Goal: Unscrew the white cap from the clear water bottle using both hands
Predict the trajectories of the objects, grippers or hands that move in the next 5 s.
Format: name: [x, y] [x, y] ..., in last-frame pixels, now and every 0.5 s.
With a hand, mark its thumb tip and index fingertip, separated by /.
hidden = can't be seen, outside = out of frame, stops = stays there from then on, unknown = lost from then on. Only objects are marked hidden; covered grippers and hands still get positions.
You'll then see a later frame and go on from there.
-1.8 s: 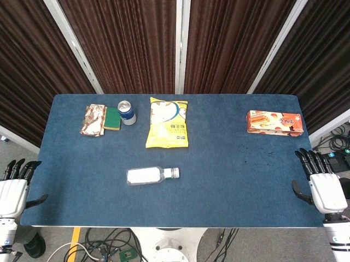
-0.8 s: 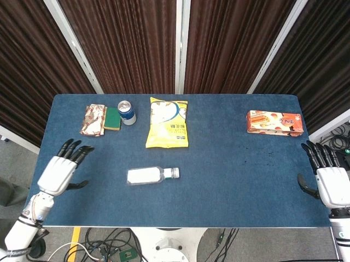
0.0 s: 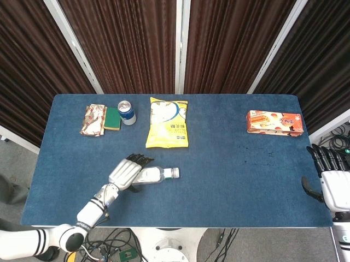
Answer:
clear water bottle: [150, 175] [150, 175] [152, 174] [164, 175] [170, 174] stops
white bottle cap: [176, 173] [176, 173] [178, 169] [193, 171] [199, 170] stops
left robot hand: [139, 191]/[154, 159] [141, 187]/[152, 162] [144, 184]/[150, 163] [157, 186]/[162, 166] [162, 185]/[167, 165] stops
right robot hand: [304, 177]/[307, 147] [302, 177]/[305, 147] [296, 177]/[298, 147] [250, 180]/[243, 154] [224, 182]/[214, 158] [213, 184]/[202, 160] [212, 186]/[200, 161] [212, 186]/[201, 162] [214, 186]/[202, 161] [212, 187]/[200, 163] [214, 185]/[203, 161]

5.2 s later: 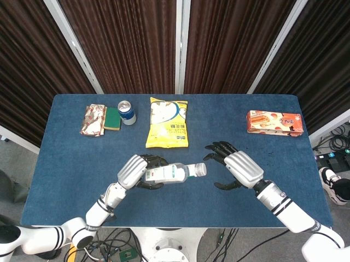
clear water bottle: [171, 173] [171, 173] [171, 173] [171, 173] [171, 172] [172, 172] [171, 171] [170, 171] [170, 171] [167, 171] [152, 170]
white bottle cap: [201, 170] [201, 170] [201, 170] [201, 169] [202, 168] [202, 168] [201, 166] [201, 166] [200, 166] [202, 165] [218, 166]
left robot hand: [164, 184]/[168, 164] [164, 184]/[168, 164] [163, 184]/[168, 164] [164, 184]/[168, 164] [164, 183]/[168, 164] [164, 184]/[168, 164] [164, 182]/[167, 163] [163, 182]/[167, 163] [163, 182]/[166, 163] [160, 181]/[164, 162] [140, 182]/[150, 160]
right robot hand: [214, 183]/[204, 159] [213, 186]/[201, 162] [212, 187]/[200, 162] [212, 186]/[200, 162] [213, 181]/[201, 157] [209, 175]/[200, 157] [207, 174]/[199, 157] [206, 172]/[199, 157] [206, 171]/[200, 158] [207, 170]/[202, 157] [223, 171]/[218, 159]

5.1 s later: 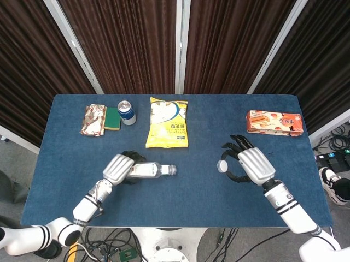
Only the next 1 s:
left robot hand: [135, 182]/[146, 159] [116, 173]/[122, 147] [84, 168]/[84, 141]
right robot hand: [226, 171]/[222, 159] [225, 174]/[220, 163] [233, 171]/[227, 150]

